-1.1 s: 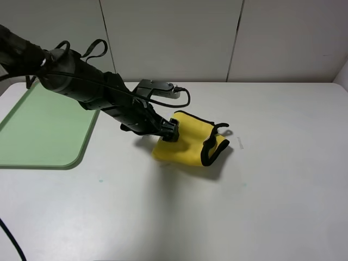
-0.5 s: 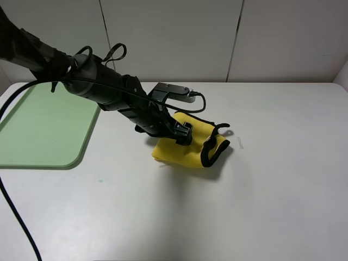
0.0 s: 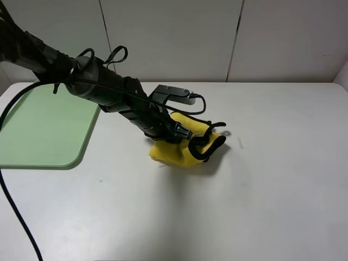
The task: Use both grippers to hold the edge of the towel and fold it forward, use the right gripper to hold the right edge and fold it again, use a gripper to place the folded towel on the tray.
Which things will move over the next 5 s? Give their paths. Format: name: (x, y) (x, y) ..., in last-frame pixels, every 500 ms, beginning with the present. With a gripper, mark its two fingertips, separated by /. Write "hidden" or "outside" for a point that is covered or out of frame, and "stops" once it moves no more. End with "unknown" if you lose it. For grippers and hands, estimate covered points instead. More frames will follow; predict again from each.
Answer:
yellow towel with black trim: (186, 140) (184, 141) (147, 128) (98, 117) (69, 116) (55, 119) stops
left gripper: (183, 141)/(178, 142) (181, 141)/(177, 142) (142, 125)/(138, 127) (93, 115)/(89, 116) (66, 112)/(63, 113) (55, 113)/(52, 114) (56, 114)/(49, 114) (51, 108)/(43, 106) (32, 113)/(25, 111) outside outside

